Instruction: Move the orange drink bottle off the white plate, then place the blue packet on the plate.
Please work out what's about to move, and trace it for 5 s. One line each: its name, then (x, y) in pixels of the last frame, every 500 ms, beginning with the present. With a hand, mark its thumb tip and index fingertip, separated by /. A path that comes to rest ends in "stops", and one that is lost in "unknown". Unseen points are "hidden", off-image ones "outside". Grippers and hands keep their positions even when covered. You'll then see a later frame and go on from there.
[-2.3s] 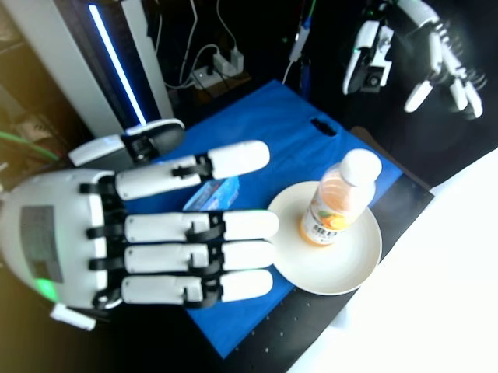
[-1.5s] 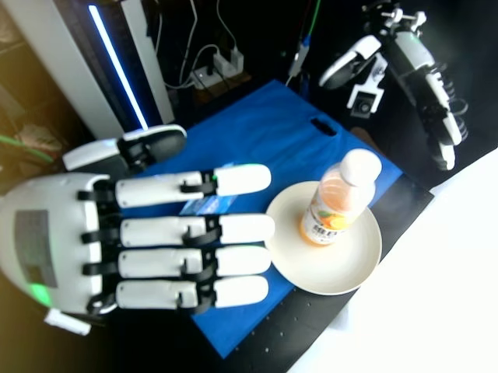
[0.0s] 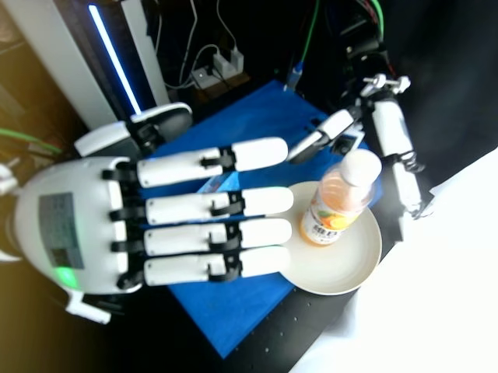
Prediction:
orange drink bottle: (337, 202) (333, 201) (330, 198) (336, 163) (315, 110) (289, 87) (281, 99) (279, 108) (280, 112) (283, 118) (283, 119)
left robot hand: (190, 114)/(286, 148) (190, 111)/(288, 145) (192, 107)/(290, 138) (193, 105)/(291, 131) (192, 104)/(291, 133) (194, 101)/(294, 125) (195, 100)/(292, 121) (195, 100)/(291, 120) (195, 100)/(291, 120) (192, 98)/(286, 111) (188, 124)/(289, 137)
right robot hand: (290, 160)/(405, 238) (292, 177)/(371, 243) (296, 184)/(339, 237) (299, 152)/(340, 206) (284, 100)/(319, 157) (269, 80)/(292, 134) (264, 86)/(283, 139) (262, 91)/(281, 145) (261, 90)/(284, 147) (260, 73)/(314, 131) (280, 62)/(350, 109)

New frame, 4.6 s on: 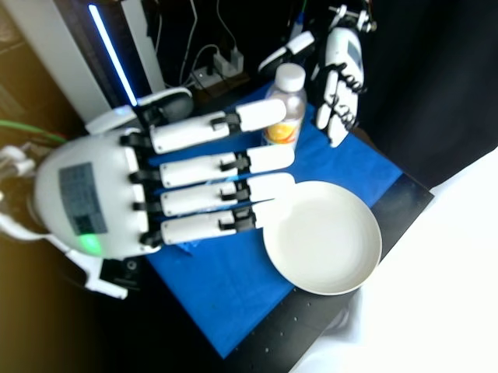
blue packet: (206, 207) (206, 207) (206, 207) (206, 207) (205, 208) (205, 208) (240, 191) (298, 189) (316, 209) (307, 227) (316, 228)
left robot hand: (191, 98)/(285, 109) (187, 131)/(290, 145) (182, 150)/(269, 174) (180, 170)/(250, 202) (183, 188)/(239, 205) (190, 194)/(236, 201) (223, 166)/(275, 170) (285, 165)/(331, 161) (304, 191)/(350, 187) (297, 214)/(338, 211) (300, 211)/(351, 215)
right robot hand: (260, 69)/(321, 127) (285, 60)/(357, 105) (291, 60)/(367, 104) (296, 61)/(374, 104) (295, 63)/(369, 106) (295, 64)/(368, 110) (297, 65)/(369, 111) (294, 66)/(363, 117) (292, 67)/(355, 124) (287, 66)/(349, 121) (286, 66)/(348, 120)

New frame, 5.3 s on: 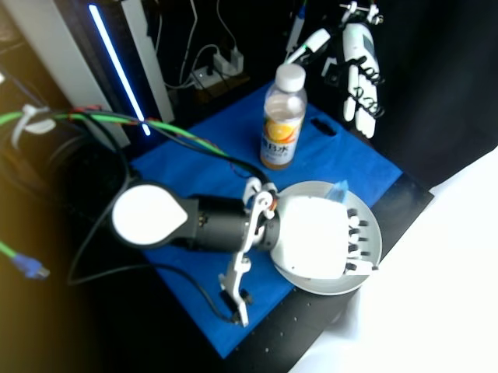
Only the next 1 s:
left robot hand: (302, 210)/(358, 218) (285, 176)/(396, 195) (259, 103)/(397, 99)
right robot hand: (285, 65)/(348, 120) (287, 63)/(356, 115) (300, 36)/(392, 91)

